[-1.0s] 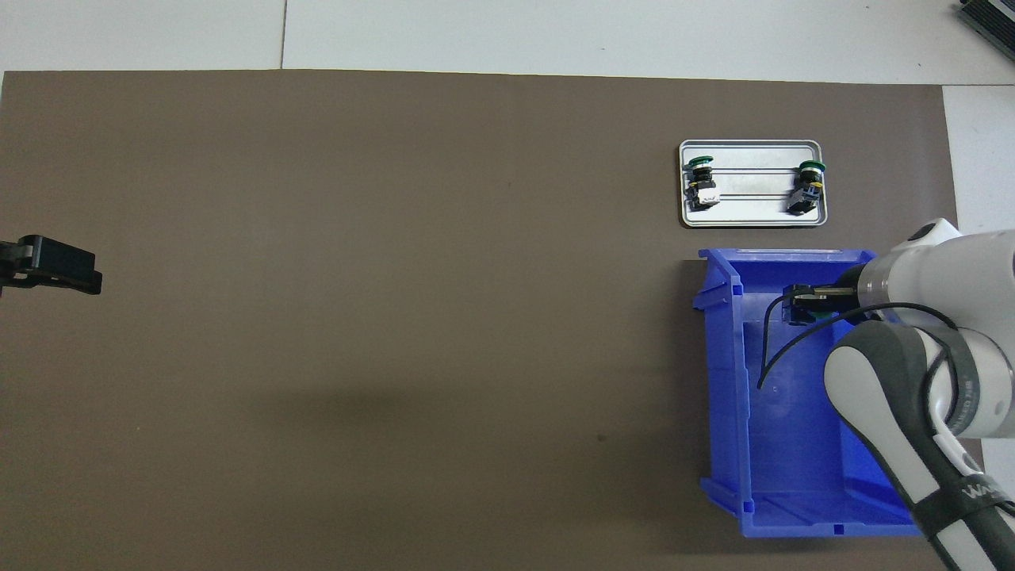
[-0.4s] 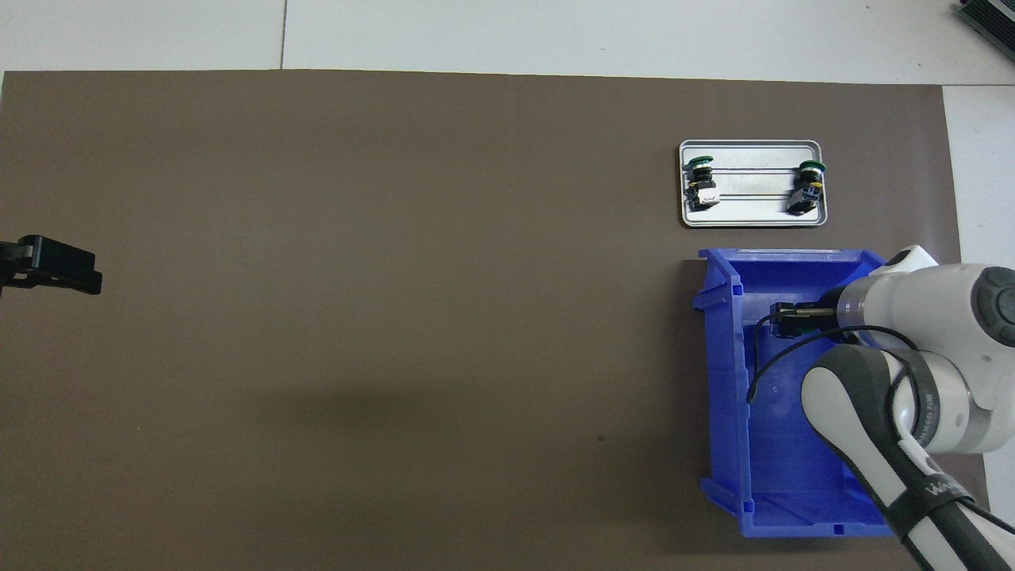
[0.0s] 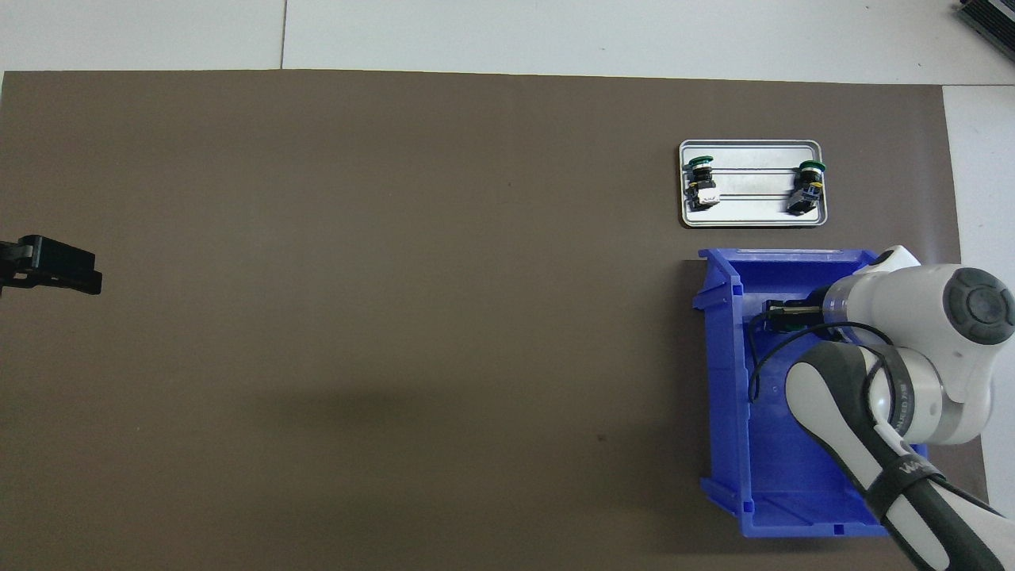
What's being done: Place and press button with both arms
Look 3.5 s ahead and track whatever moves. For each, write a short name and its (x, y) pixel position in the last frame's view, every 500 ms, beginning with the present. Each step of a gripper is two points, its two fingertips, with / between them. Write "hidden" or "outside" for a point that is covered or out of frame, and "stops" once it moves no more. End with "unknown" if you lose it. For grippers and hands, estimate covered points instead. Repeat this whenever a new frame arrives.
robot's right gripper: (796, 315)/(770, 313) (836, 293)/(776, 289) (927, 266)/(850, 259) (994, 295)/(906, 282) (998, 294)/(908, 285) (1007, 292)/(916, 290) stops

